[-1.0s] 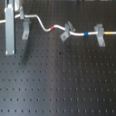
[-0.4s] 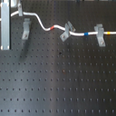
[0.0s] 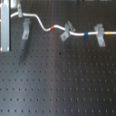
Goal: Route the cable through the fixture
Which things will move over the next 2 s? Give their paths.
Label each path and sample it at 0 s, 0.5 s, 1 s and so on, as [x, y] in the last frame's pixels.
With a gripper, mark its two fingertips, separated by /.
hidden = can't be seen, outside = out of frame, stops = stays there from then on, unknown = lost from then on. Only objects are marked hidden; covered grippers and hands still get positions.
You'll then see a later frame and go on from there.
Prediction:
robot gripper: [20, 17]/[21, 14] [20, 19]/[21, 16] [20, 21]/[21, 18] [20, 23]/[21, 20] [19, 25]/[20, 22]

